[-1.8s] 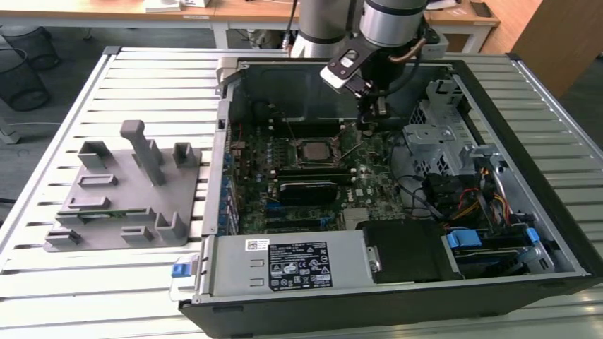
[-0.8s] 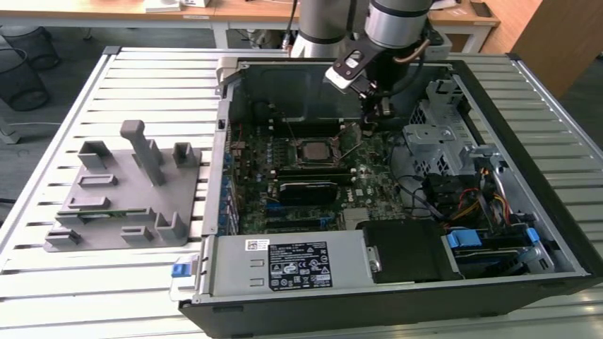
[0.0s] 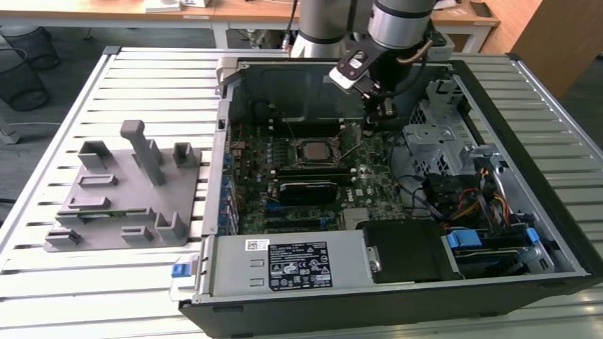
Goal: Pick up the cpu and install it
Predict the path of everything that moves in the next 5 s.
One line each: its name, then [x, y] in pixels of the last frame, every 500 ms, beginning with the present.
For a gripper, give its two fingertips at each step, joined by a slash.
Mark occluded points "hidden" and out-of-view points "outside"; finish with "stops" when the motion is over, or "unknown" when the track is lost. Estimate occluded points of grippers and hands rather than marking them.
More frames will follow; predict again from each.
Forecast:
gripper: [367, 132]/[366, 132] [367, 133]/[367, 133] [367, 134]/[367, 133] [366, 135]/[366, 134] [366, 136]/[366, 136] [366, 137]/[366, 136] [363, 137]/[363, 137] [360, 137]/[360, 136] [357, 136]/[357, 136] [354, 136]/[354, 136] [351, 137]/[351, 136]

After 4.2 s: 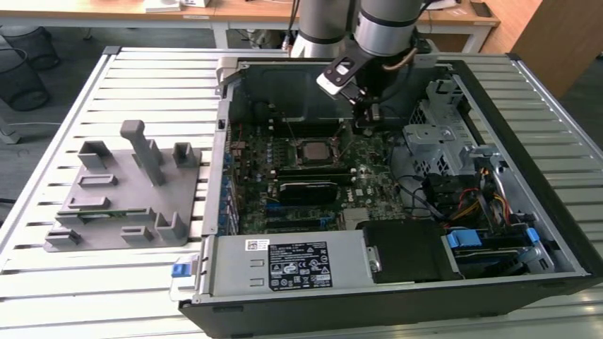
thin metal CPU socket lever: [345, 149] [344, 148] [342, 148] [341, 147] [340, 147] [338, 147] [337, 146] [335, 146] [333, 146] stops
gripper: [356, 136]/[356, 136] [352, 137]/[352, 136] [350, 137]/[350, 136] [348, 137]/[348, 136] [346, 137]/[346, 136] [344, 137]/[344, 137] [342, 137]/[342, 137] [340, 138]/[340, 138] [336, 139]/[336, 139] [332, 140]/[332, 140] [328, 141]/[328, 141]

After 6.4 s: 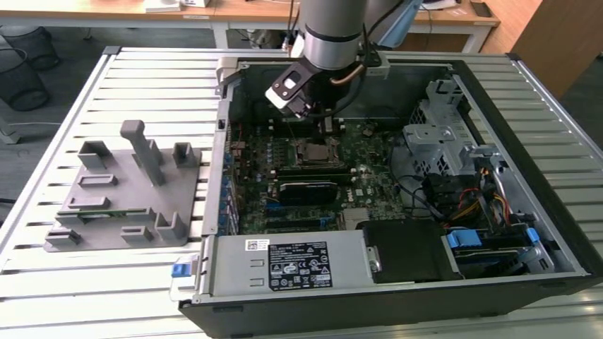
gripper: [318, 147]/[318, 146] [313, 148]/[313, 148] [309, 149]/[309, 149] [308, 151]/[308, 150] stops

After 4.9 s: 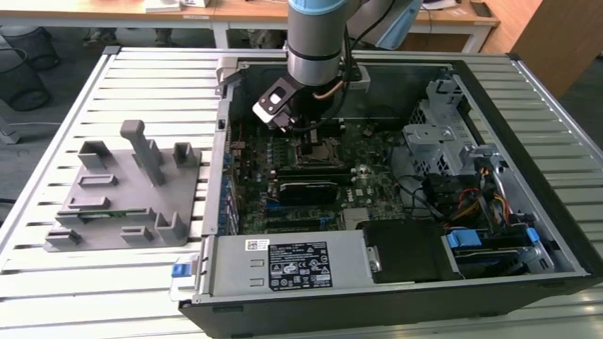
gripper: [306, 155]/[306, 155] [306, 151]/[306, 151] [306, 149]/[306, 148] [309, 149]/[309, 149] [314, 149]/[314, 149] [317, 149]/[317, 148] [318, 149]/[318, 148] [318, 148]/[318, 148] [318, 147]/[318, 146] [319, 144]/[319, 144] [319, 141]/[319, 141]

